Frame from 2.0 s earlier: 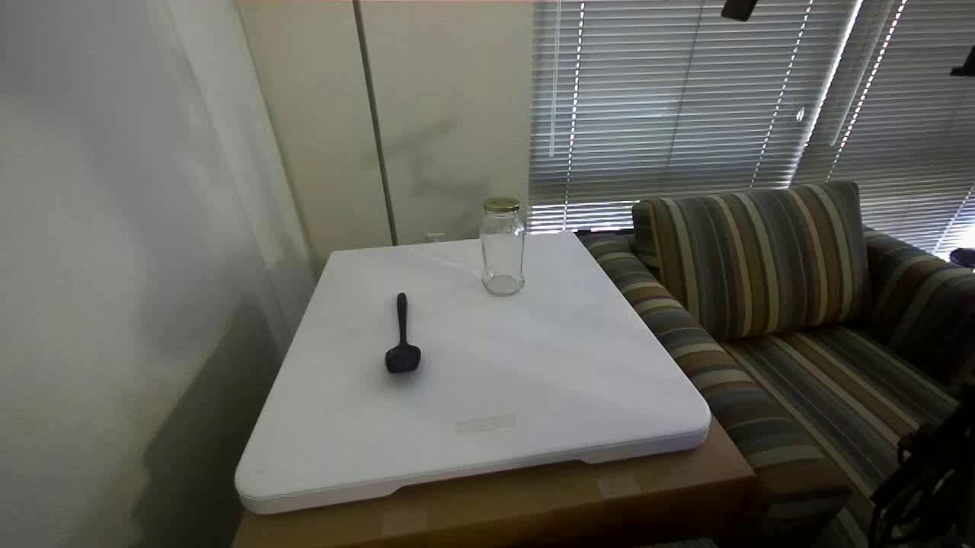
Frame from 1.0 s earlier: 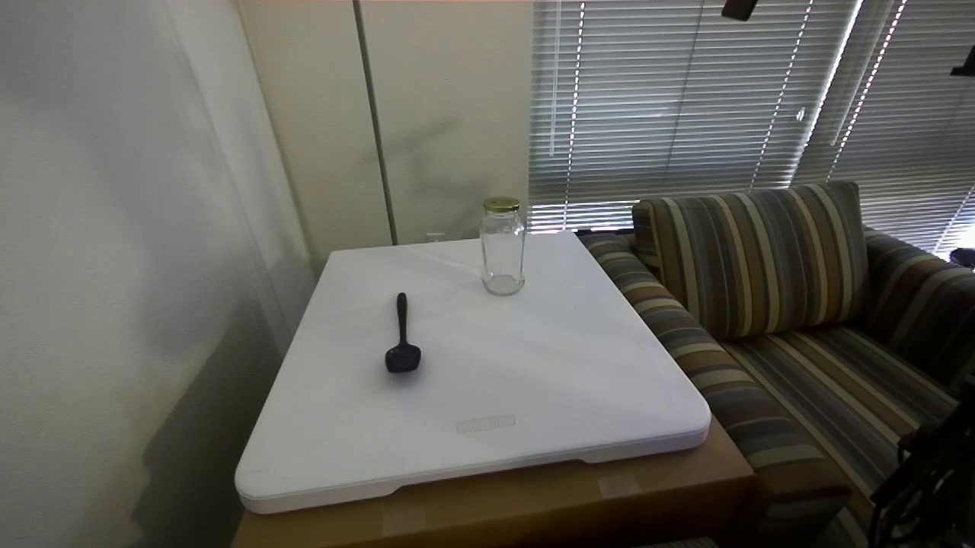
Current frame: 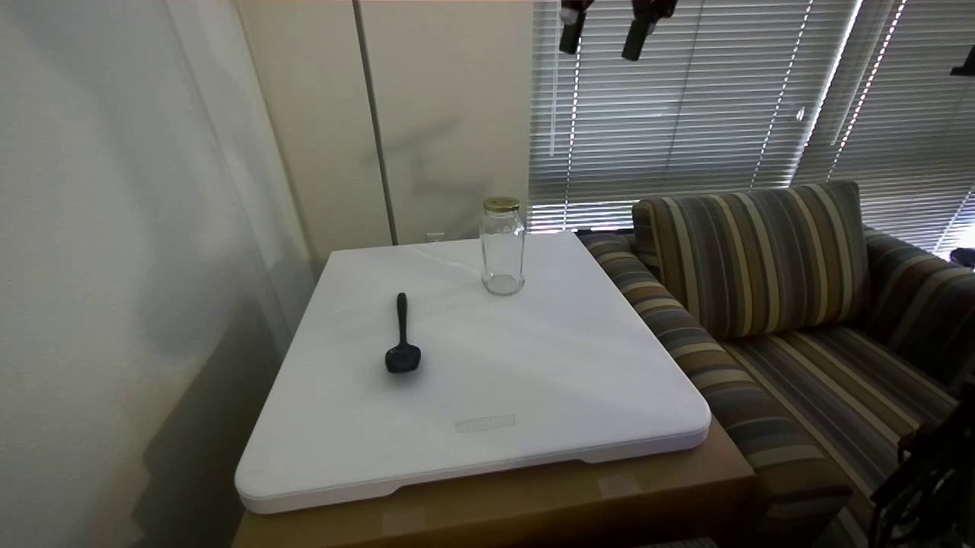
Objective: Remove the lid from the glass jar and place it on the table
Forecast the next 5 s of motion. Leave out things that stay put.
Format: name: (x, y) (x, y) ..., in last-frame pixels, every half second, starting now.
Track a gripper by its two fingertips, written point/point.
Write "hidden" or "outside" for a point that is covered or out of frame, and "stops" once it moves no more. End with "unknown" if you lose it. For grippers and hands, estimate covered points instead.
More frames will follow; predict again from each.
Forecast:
gripper: (624, 57)/(569, 51) (602, 67)/(547, 64) (594, 81)/(541, 80) (551, 111)/(504, 113) (527, 131)/(484, 135) (521, 154)/(480, 159) (519, 174)/(477, 179) (520, 190)/(478, 195) (522, 199)/(480, 204) (523, 204)/(481, 209) (518, 207)/(485, 211)

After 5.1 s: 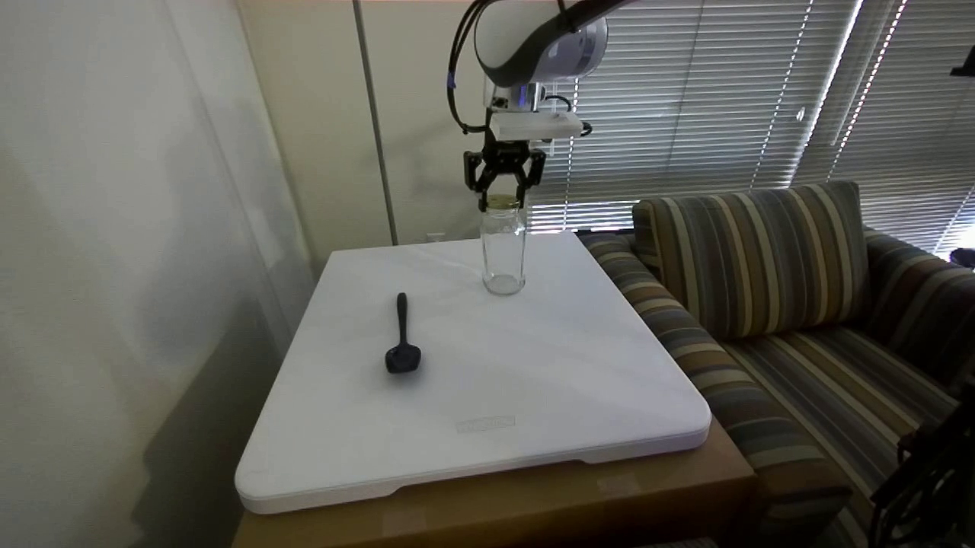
gold metal jar lid: (501, 202) (494, 184) (481, 139) (486, 153) (487, 164) (483, 166) (468, 192) (508, 222) (509, 265) (507, 309) (504, 345)
gripper: (517, 206)/(485, 210) (510, 189)/(477, 193) (499, 144)/(463, 148) (503, 155)/(464, 159) (507, 170)/(468, 176) (501, 168)/(462, 175) (485, 193)/(446, 201) (528, 224)/(490, 230) (525, 270)/(485, 276) (521, 315)/(481, 320) (523, 345)/(484, 350)

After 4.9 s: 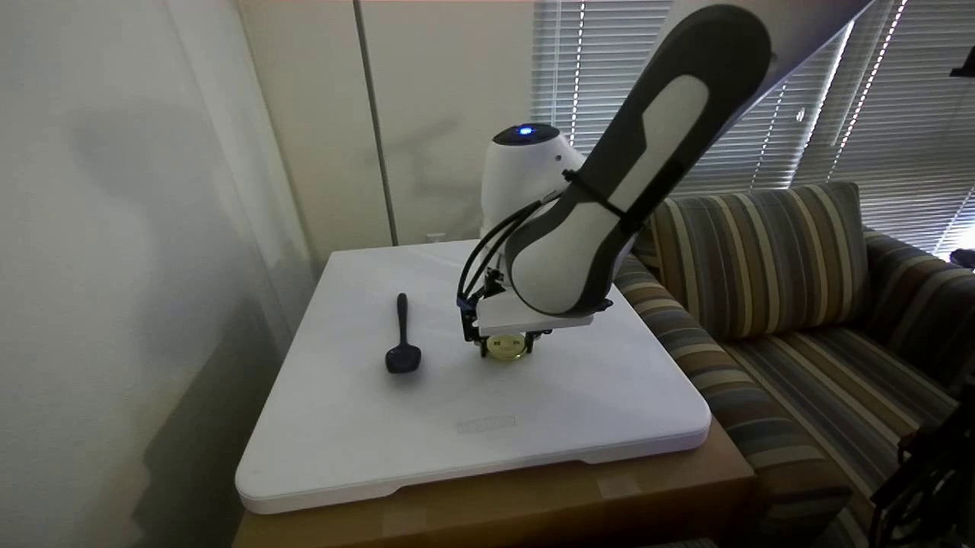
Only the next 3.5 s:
gold metal jar lid: (506, 347) (493, 335) (490, 336) (487, 343) stops
gripper: (524, 347)/(485, 352) (512, 338)/(473, 342) (509, 339)/(471, 345) (507, 345)/(468, 353) (510, 348)/(459, 359) (507, 335)/(456, 349) (502, 274)/(448, 290) (502, 245)/(447, 260)

